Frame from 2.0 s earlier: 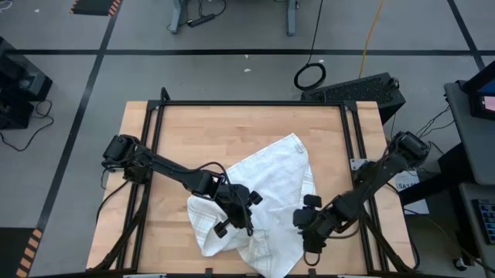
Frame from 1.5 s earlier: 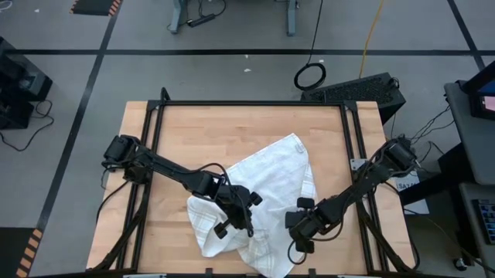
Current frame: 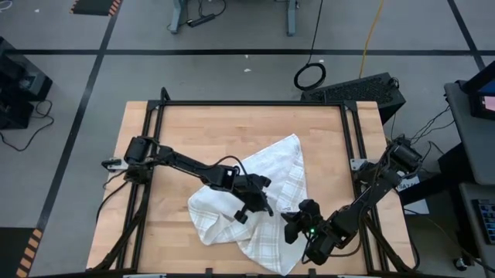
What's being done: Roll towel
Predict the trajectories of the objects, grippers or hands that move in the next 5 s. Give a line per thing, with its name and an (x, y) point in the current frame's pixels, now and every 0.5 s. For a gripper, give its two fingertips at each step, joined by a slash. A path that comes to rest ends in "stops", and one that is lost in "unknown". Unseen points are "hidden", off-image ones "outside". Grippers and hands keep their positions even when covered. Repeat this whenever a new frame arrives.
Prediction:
white checked towel: (257, 205) (257, 205) (257, 205) (257, 205) (257, 204) (258, 203) (258, 203) (258, 203) (260, 200) (262, 197) (256, 188)
robot's left gripper: (268, 208)/(267, 210) (276, 203)/(271, 212) (271, 210)/(269, 214) (276, 217)/(276, 217) (281, 207)/(280, 208) (277, 216)/(277, 216) (276, 216)/(276, 216) (275, 217)/(275, 217) (271, 218)/(270, 218) (265, 196)/(265, 197) (217, 195)/(217, 195)
robot's right gripper: (282, 213)/(282, 213) (283, 216)/(283, 216) (284, 215)/(284, 215) (282, 217)/(283, 216) (282, 216)/(283, 215) (281, 219)/(285, 214) (281, 225)/(285, 220) (280, 223)/(281, 222) (283, 230)/(283, 229) (291, 207)/(291, 206) (302, 161)/(302, 161)

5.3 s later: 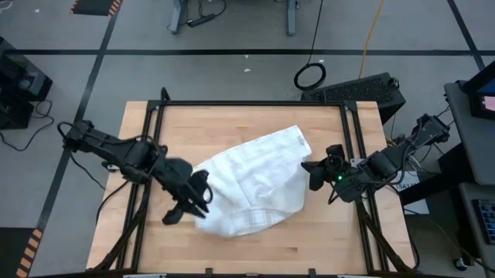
white checked towel: (251, 181) (243, 188) (241, 189) (235, 187) (229, 184) (224, 185) (224, 185) (224, 185) (224, 185) (225, 183) (226, 174)
robot's left gripper: (209, 211)/(207, 216) (229, 154)/(231, 164) (249, 133)/(249, 141) (234, 145)/(234, 148) (216, 144)/(216, 144) (190, 155)/(191, 158) (231, 112)/(234, 119) (234, 119)/(238, 126) (234, 120)/(235, 122) (231, 121)/(234, 126) (232, 116)/(232, 116)
robot's right gripper: (302, 164)/(302, 164) (302, 185)/(302, 185) (299, 188)/(299, 188) (293, 179)/(293, 179) (291, 174)/(291, 174) (292, 160)/(292, 160) (292, 165)/(292, 165) (290, 165)/(291, 165) (290, 164)/(290, 164) (288, 163)/(288, 163) (290, 147)/(290, 147)

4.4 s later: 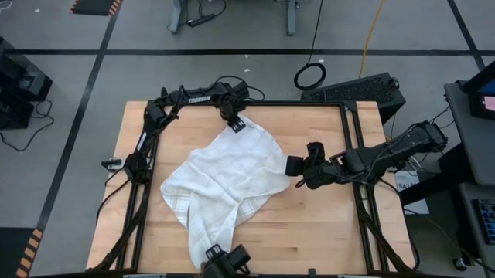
white checked towel: (224, 185) (226, 176) (229, 164) (240, 143) (249, 130) (250, 140) (252, 144) stops
robot's left gripper: (230, 122)/(233, 126) (233, 120)/(234, 120) (231, 85)/(231, 85) (221, 65)/(221, 65) (214, 79)/(214, 79) (247, 61)/(247, 61) (209, 117)/(214, 124) (213, 139)/(218, 147) (216, 142)/(216, 143) (214, 144)/(219, 151) (211, 145)/(212, 147)
robot's right gripper: (288, 163)/(288, 163) (289, 151)/(289, 151) (288, 125)/(288, 125) (319, 80)/(319, 80) (294, 107)/(294, 107) (314, 98)/(314, 98) stops

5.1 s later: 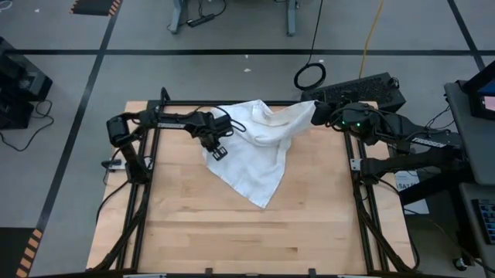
white checked towel: (251, 145) (253, 147) (251, 147) (249, 148) (248, 150) (249, 152) (253, 164) (261, 175) stops
robot's left gripper: (212, 146)/(213, 147) (210, 146)/(214, 150) (203, 151)/(203, 151) (185, 147)/(186, 147) (187, 146)/(195, 153) (194, 156)/(195, 158) (192, 188)/(193, 189) (202, 182)/(203, 183) (242, 126)/(246, 131) (258, 134)/(266, 136) (263, 134)/(273, 134)
robot's right gripper: (316, 102)/(316, 102) (322, 102)/(322, 102) (321, 104)/(321, 104) (326, 106)/(326, 106) (325, 110)/(325, 110) (324, 97)/(324, 97) (330, 89)/(330, 89) (325, 94)/(325, 94) stops

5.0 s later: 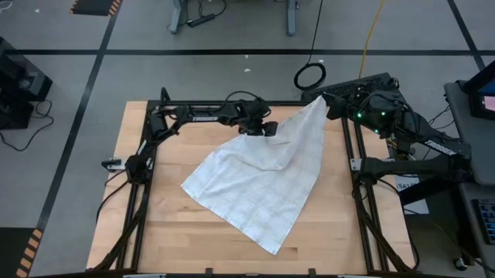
white checked towel: (262, 178) (262, 178) (262, 178) (262, 175) (261, 171) (254, 161) (250, 154) (247, 166) (246, 172) (245, 176) (245, 176)
robot's left gripper: (263, 134)/(273, 134) (265, 138)/(275, 138) (275, 142)/(279, 142) (273, 132)/(274, 132) (258, 110)/(259, 110) (240, 84)/(240, 84) (215, 77)/(215, 77) (209, 119)/(209, 119) (193, 142)/(195, 146) (193, 127)/(197, 134) (188, 135)/(194, 140)
robot's right gripper: (322, 94)/(322, 94) (321, 96)/(321, 96) (322, 97)/(322, 97) (322, 99)/(322, 99) (317, 99)/(317, 99) (307, 94)/(307, 94) (298, 82)/(298, 82) (282, 105)/(282, 105) (274, 139)/(274, 139) (274, 144)/(274, 144) (274, 144)/(274, 144)

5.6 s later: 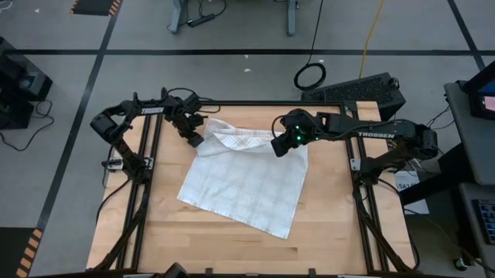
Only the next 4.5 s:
white checked towel: (245, 176) (245, 176) (246, 172) (248, 158) (247, 154) (247, 154) (243, 169) (242, 174) stops
robot's left gripper: (191, 141)/(196, 147) (196, 145)/(198, 149) (196, 132)/(196, 132) (208, 65)/(208, 65) (208, 77)/(208, 77) (207, 82)/(208, 83) (192, 118)/(193, 118) (191, 136)/(191, 137) (188, 139)/(188, 139) (193, 134)/(193, 134)
robot's right gripper: (274, 143)/(274, 143) (274, 143)/(274, 143) (279, 135)/(279, 135) (307, 84)/(307, 84) (311, 97)/(311, 97) (304, 96)/(304, 96) (298, 140)/(298, 140) (294, 170)/(294, 170) (300, 173)/(300, 173) (310, 156)/(310, 156)

